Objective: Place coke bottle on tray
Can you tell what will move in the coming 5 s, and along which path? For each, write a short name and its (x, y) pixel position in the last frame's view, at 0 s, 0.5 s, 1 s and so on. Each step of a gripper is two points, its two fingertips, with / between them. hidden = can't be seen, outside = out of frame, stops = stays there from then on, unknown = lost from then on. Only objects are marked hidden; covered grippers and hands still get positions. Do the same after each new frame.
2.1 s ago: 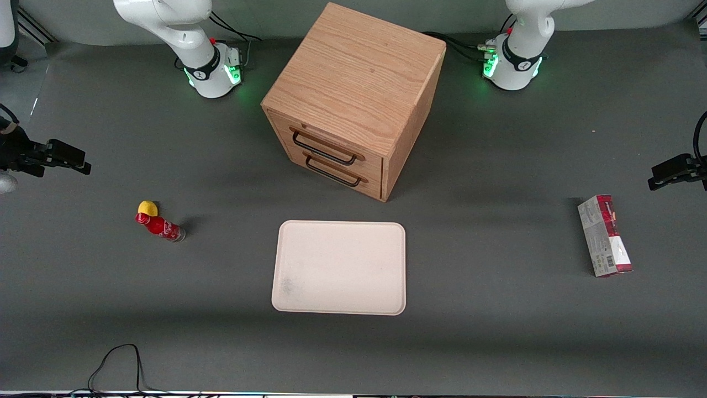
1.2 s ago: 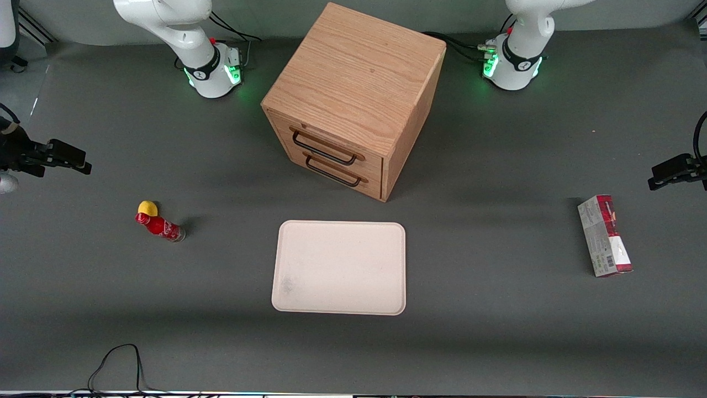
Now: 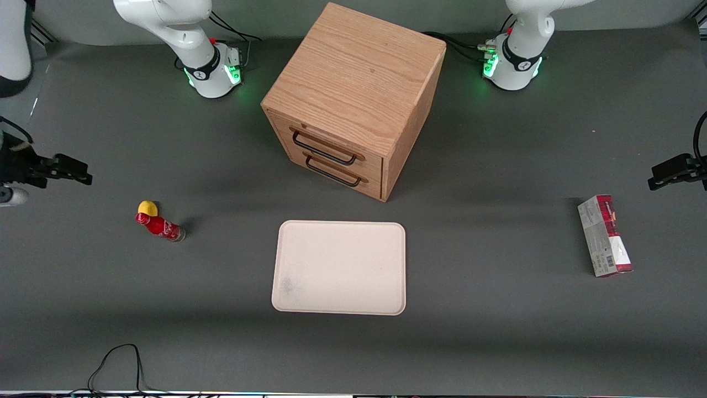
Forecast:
red coke bottle: (161, 228) (161, 228) (161, 228) (161, 228) (161, 228) (161, 228) (148, 224) (132, 219) (111, 208) (84, 184) (143, 213)
gripper: (50, 185)/(91, 182) (98, 207)/(134, 203) (114, 215)/(148, 211) (124, 221)/(156, 218) (129, 225)/(161, 221) (132, 224)/(164, 220) (142, 224)/(159, 221) (134, 224)/(145, 222) (69, 195)/(83, 193) (40, 170)/(57, 167) (119, 213)/(134, 208)

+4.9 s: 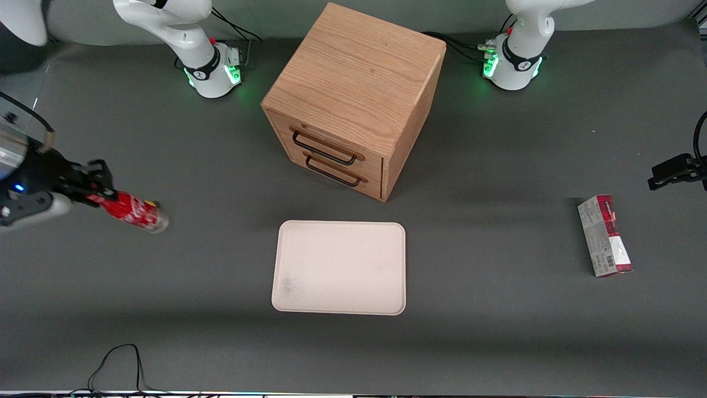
red coke bottle: (133, 210) (182, 223) (231, 235) (272, 249) (283, 268) (288, 274) stops
gripper: (100, 202)/(116, 197) (185, 235)/(199, 229) (236, 234)/(249, 229) (257, 246)/(270, 241) (269, 264)/(281, 259) (273, 273)/(284, 269) (275, 274)/(287, 270) (264, 279)/(296, 266) (226, 237)/(264, 224) (164, 190)/(210, 179) (89, 172)/(134, 170)

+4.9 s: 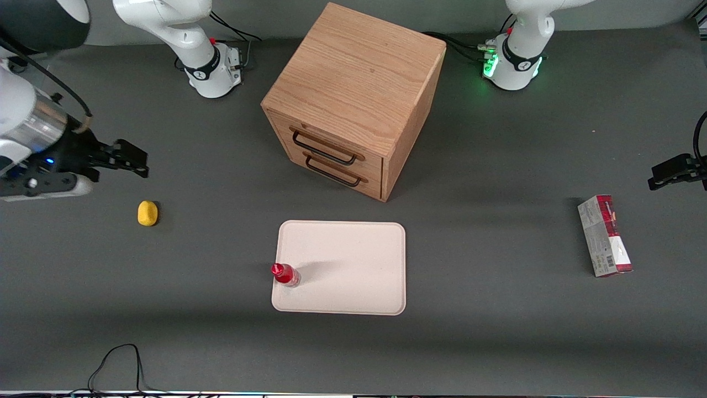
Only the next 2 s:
gripper: (100, 177)/(145, 174) (57, 172)/(102, 169) (52, 172)/(96, 169) stops

